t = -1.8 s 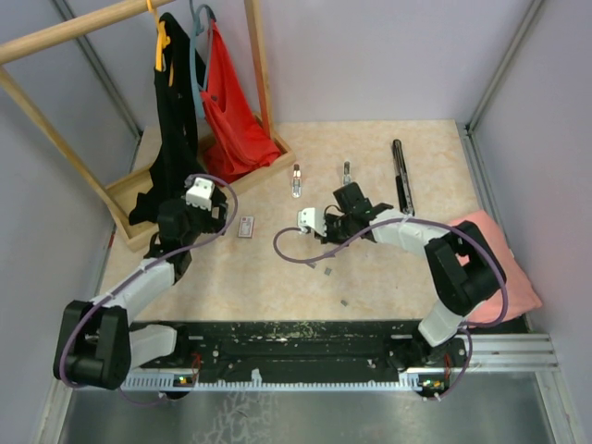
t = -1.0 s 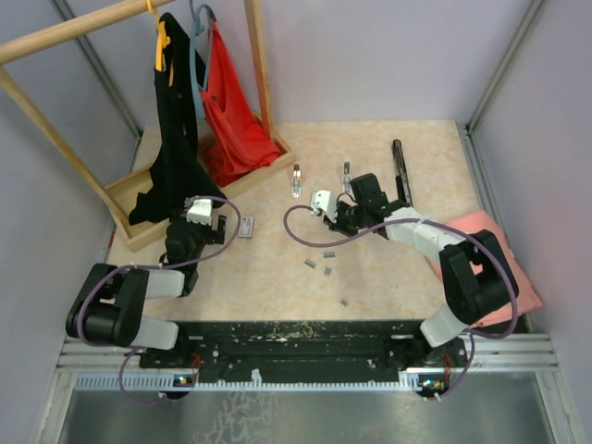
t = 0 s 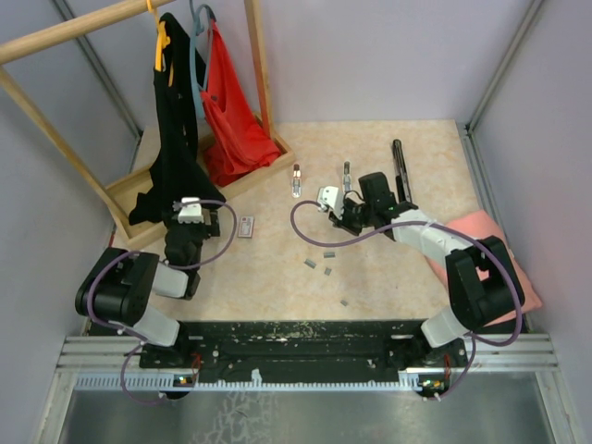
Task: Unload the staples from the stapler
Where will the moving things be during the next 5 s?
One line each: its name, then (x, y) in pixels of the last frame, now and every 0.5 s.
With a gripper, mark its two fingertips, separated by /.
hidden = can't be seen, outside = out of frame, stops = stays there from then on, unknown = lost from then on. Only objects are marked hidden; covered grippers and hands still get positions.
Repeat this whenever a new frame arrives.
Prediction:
grey staple strip: (329, 254) (329, 254) (329, 254) (329, 254) (329, 254) (329, 254) (329, 254) (328, 247) (327, 238) (327, 230) (332, 221)
right gripper: (334, 227)/(335, 223) (333, 228)/(334, 223) (331, 233)/(334, 224) (330, 241)/(332, 229) (329, 249)/(331, 238) (328, 254)/(329, 245) (328, 256)/(328, 250) (327, 249)/(328, 244) (326, 239)/(327, 235) (327, 232)/(328, 227) (332, 223)/(334, 218)

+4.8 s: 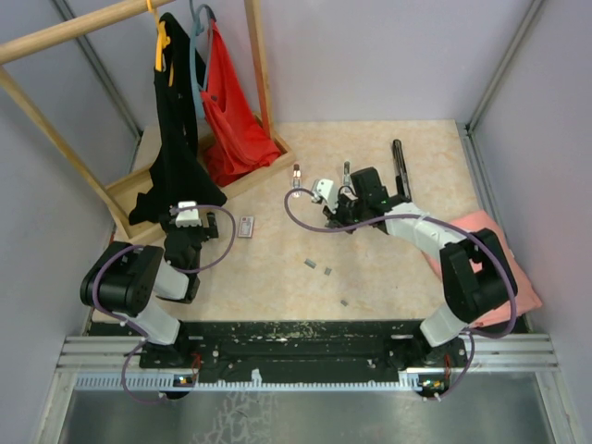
grey staple strip: (330, 225) (336, 216) (343, 207) (355, 204) (363, 206) (366, 211) (363, 217) (361, 221) stops
right gripper: (329, 227)/(331, 222) (335, 218)/(337, 213) (342, 209)/(345, 205) (354, 206)/(358, 202) (361, 207)/(365, 205) (364, 212)/(368, 210) (362, 218)/(366, 216) (359, 222)/(364, 220) stops

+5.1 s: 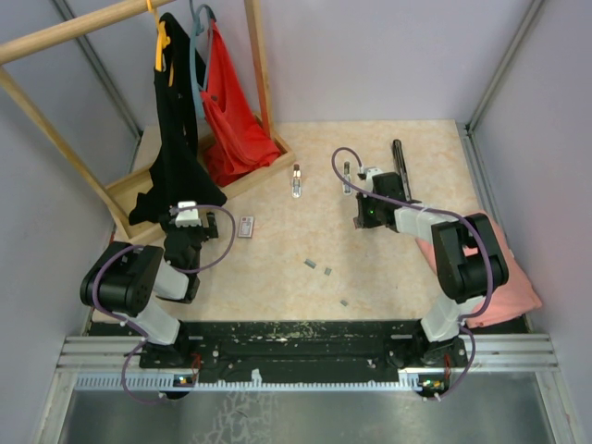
grey staple strip: (310, 263) (310, 263) (310, 263) (310, 263) (310, 263) (310, 263) (310, 263) (312, 261) (313, 255) (325, 232) (343, 216)
right gripper: (358, 223)/(364, 221) (357, 224)/(366, 222) (357, 221)/(367, 219) (326, 233)/(333, 227) (309, 254)/(314, 247) (308, 262)/(314, 255) (309, 264)/(314, 257) (311, 263)/(314, 258) (312, 257)/(314, 252) (324, 233)/(328, 230) (341, 218)/(346, 214)

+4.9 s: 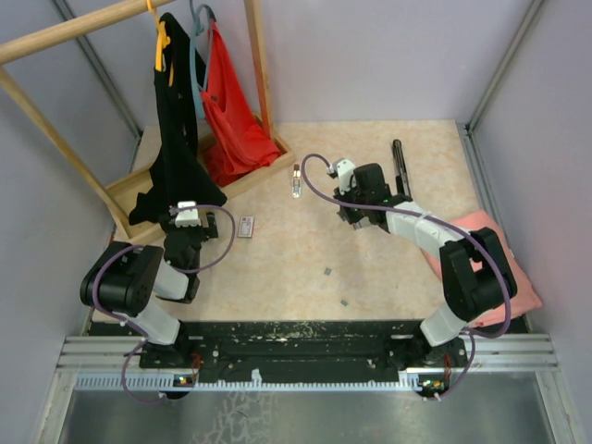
grey staple strip: (342, 216) (349, 212) (361, 210) (364, 211) (366, 217) (366, 219) stops
right gripper: (340, 218)/(345, 215) (347, 214)/(352, 211) (359, 212)/(363, 209) (362, 212)/(367, 210) (364, 217)/(369, 216) (364, 220)/(369, 218) stops

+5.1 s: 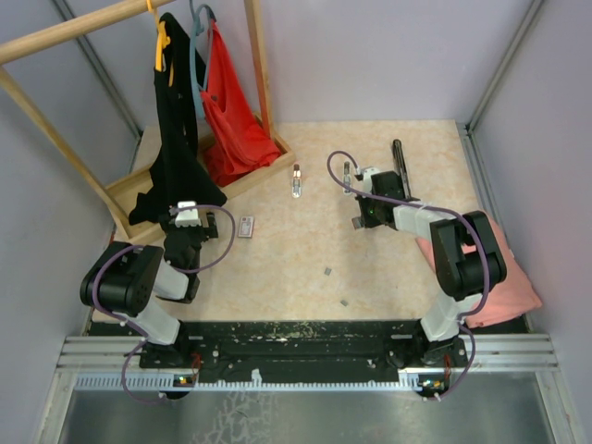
right gripper: (363, 223)/(367, 221) (362, 224)/(369, 222) (362, 223)/(371, 220) (359, 219)/(372, 213) (347, 249)/(358, 235) (343, 279)/(350, 257) (340, 294)/(343, 265) (337, 302)/(338, 267) (332, 301)/(333, 264) stops

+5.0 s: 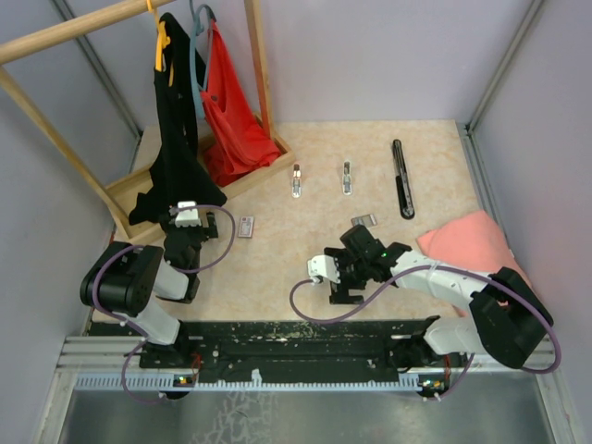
right gripper: (330, 301)/(331, 261) (322, 283)/(331, 244) (311, 265)/(325, 228) (309, 265)/(324, 227) (308, 259)/(323, 222) (303, 249)/(322, 212) (301, 253)/(318, 216) (301, 264)/(314, 225) (300, 273)/(310, 233) (299, 276)/(306, 235) (308, 286)/(308, 243)

